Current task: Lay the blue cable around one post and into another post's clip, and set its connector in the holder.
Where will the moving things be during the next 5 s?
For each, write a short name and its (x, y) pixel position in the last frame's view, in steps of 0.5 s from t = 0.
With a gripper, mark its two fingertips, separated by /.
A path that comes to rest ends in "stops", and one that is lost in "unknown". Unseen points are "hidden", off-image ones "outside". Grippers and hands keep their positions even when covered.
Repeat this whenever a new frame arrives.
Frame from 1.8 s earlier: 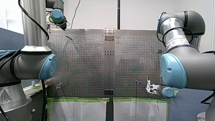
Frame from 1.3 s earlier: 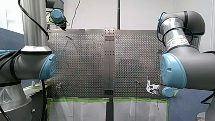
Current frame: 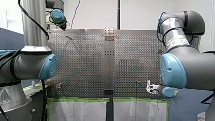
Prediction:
left gripper: (68, 24)/(65, 30) (74, 22)/(72, 28) (81, 31)/(79, 38) (86, 45)/(85, 52) (93, 57)/(93, 64) (101, 66)/(100, 74) (113, 69)/(114, 77) (125, 70)/(125, 78) (128, 72)/(128, 80) (129, 75)/(129, 83) (129, 78)/(129, 86)

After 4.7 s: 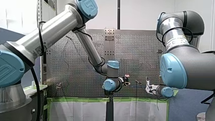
left gripper: (129, 76)/(130, 84) (129, 79)/(129, 87) (129, 82)/(129, 90) (129, 83)/(128, 91) (128, 83)/(128, 91) (127, 82)/(127, 90) (126, 82)/(125, 90) (126, 82)/(125, 90) (127, 83)/(126, 90) (127, 85)/(127, 91) (127, 83)/(127, 90)
right gripper: (148, 86)/(148, 88) (148, 86)/(148, 88) (148, 86)/(148, 88) (148, 86)/(148, 88) (148, 86)/(148, 88) (148, 86)/(148, 88) (148, 86)/(148, 88) (149, 85)/(149, 87) (151, 84)/(151, 86) (153, 83)/(153, 85) (154, 82)/(154, 84)

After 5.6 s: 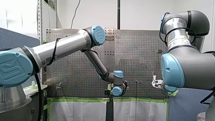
left gripper: (127, 82)/(128, 89) (127, 84)/(128, 90) (129, 82)/(129, 87) (129, 81)/(129, 86) (128, 83)/(128, 88) (127, 85)/(127, 90) (125, 83)/(125, 89) (124, 82)/(125, 88) (123, 81)/(123, 87) (122, 80)/(122, 86) (123, 80)/(124, 86)

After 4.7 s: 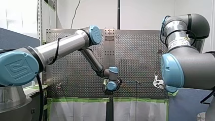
left gripper: (122, 79)/(122, 85) (125, 81)/(124, 87) (127, 82)/(126, 89) (127, 81)/(125, 88) (127, 78)/(127, 85) (128, 78)/(128, 85) (128, 78)/(128, 85) (128, 78)/(128, 85) (127, 78)/(126, 85) (120, 70)/(120, 77) (114, 64)/(115, 70)

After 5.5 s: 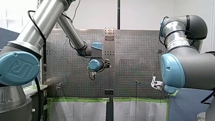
left gripper: (109, 60)/(110, 67) (97, 59)/(98, 66) (91, 52)/(91, 58) (86, 48)/(87, 53) (79, 50)/(80, 55) (73, 49)/(74, 54) (71, 48)/(72, 53) (72, 47)/(73, 52) (69, 47)/(69, 52) (67, 45)/(68, 51) (68, 45)/(68, 50)

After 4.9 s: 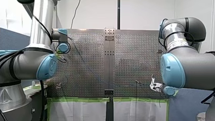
blue cable with connector: (97, 76) (97, 76) (97, 76) (97, 75) (98, 74) (101, 71) (104, 67) (105, 66) (106, 66) stops
right gripper: (153, 85)/(153, 86) (152, 85)/(152, 86) (153, 83)/(153, 85) (151, 76)/(151, 78) (148, 68)/(148, 70) (148, 60)/(148, 62) (149, 54)/(149, 56) (152, 53)/(152, 55) (154, 53)/(154, 55) (156, 52)/(156, 54) (158, 51)/(158, 53)

